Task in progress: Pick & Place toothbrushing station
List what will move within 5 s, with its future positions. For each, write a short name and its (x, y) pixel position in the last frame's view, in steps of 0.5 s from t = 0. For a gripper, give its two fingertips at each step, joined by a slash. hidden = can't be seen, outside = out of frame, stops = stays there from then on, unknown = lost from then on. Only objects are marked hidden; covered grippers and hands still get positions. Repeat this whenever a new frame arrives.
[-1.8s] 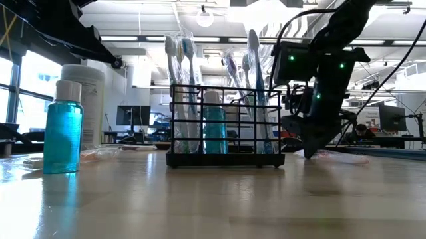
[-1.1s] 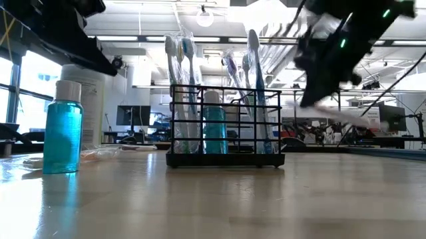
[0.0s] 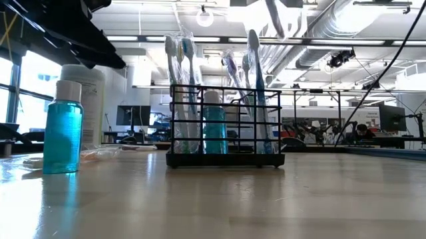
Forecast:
wrapped red toothbrush: (272, 9) (275, 20) (264, 44) (255, 68) (252, 84) stops
robot's left gripper: (125, 65)/(116, 52) (123, 62)/(113, 48) (130, 39)/(117, 18) (131, 52)/(118, 32) (130, 50)/(111, 28) (133, 42)/(114, 20) (133, 43)/(114, 20) (131, 58)/(119, 41) (89, 92)/(79, 82) (85, 122)/(87, 116) (75, 123)/(77, 120)
robot's right gripper: outside outside outside (240, 24)/(240, 25) (238, 39)/(238, 40) (238, 37)/(237, 45) (245, 7)/(242, 22) outside outside outside outside

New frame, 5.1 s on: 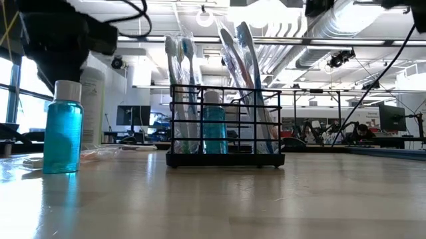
small blue mouthwash bottle: (64, 128) (64, 128) (64, 128) (64, 128) (64, 128) (64, 128) (64, 128) (64, 128) (64, 129) (68, 128) (85, 31)
robot's left gripper: (75, 115)/(77, 112) (35, 93)/(31, 89) (33, 76)/(26, 68) (29, 98)/(17, 95) (3, 91)/outside (35, 92)/(11, 80) (52, 111)/(32, 98) (82, 143)/(91, 145) (77, 148)/(82, 153) (76, 151)/(75, 154) (103, 66)/(100, 62)

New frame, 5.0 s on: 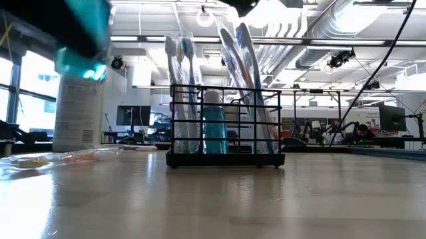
small blue mouthwash bottle: (85, 31) (137, 20) (169, 18) (178, 23) (185, 24) (202, 36) (215, 32) (220, 19) hidden (238, 36) (231, 60)
robot's left gripper: (103, 66)/(100, 62) (153, 47)/(151, 42) (182, 44)/(181, 38) (191, 50)/(191, 45) (196, 48)/(196, 44) (200, 50)/(201, 30) (153, 93)/(144, 85) (125, 102)/(112, 98) (81, 117)/(42, 114) (87, 117)/(56, 117) (79, 127)/(50, 132)
robot's right gripper: outside outside outside outside outside outside/(171, 3) outside/(205, 6) outside outside (222, 29)/(228, 32) (220, 45)/(227, 47)

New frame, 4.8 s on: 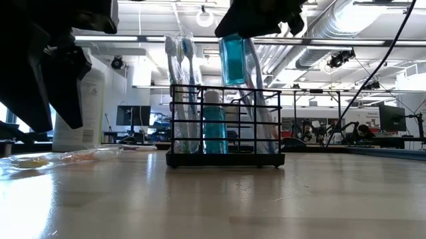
small blue mouthwash bottle: (232, 51) (231, 72) (236, 82) (240, 92) (235, 108) (235, 120) (237, 124) stops
robot's left gripper: (81, 126)/(51, 131) (79, 127)/(51, 131) (80, 127)/(52, 131) (80, 127)/(52, 131) (79, 128)/(50, 131) (80, 127)/(51, 130) (80, 127)/(51, 130) (54, 136)/(5, 134) (38, 80)/(5, 76) (56, 90)/(47, 95) (63, 126)/(74, 137)
robot's right gripper: (219, 35)/(226, 38) (215, 61)/(222, 63) (216, 64)/(223, 67) (226, 73)/(233, 76) (220, 97)/(228, 99) (217, 95)/(229, 99) (219, 85)/(228, 87) (213, 42)/(221, 47) outside outside outside

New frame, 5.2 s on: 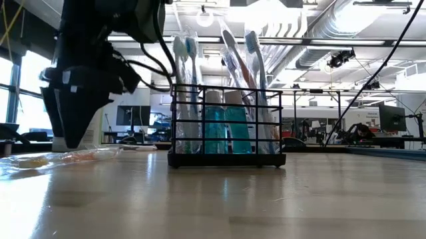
wrapped orange toothbrush: (64, 158) (56, 158) (48, 158) (37, 57) hidden hidden hidden hidden hidden hidden hidden
robot's left gripper: (59, 134)/(71, 146) (44, 169)/(56, 179) (10, 179)/(6, 185) outside outside outside outside outside outside outside outside

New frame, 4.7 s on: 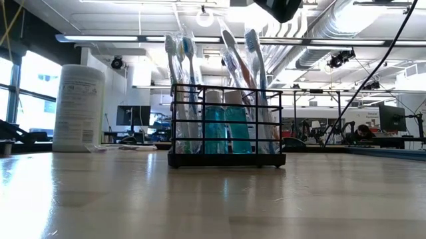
wrapped orange toothbrush: hidden hidden hidden hidden hidden hidden hidden hidden hidden (116, 9) (138, 12)

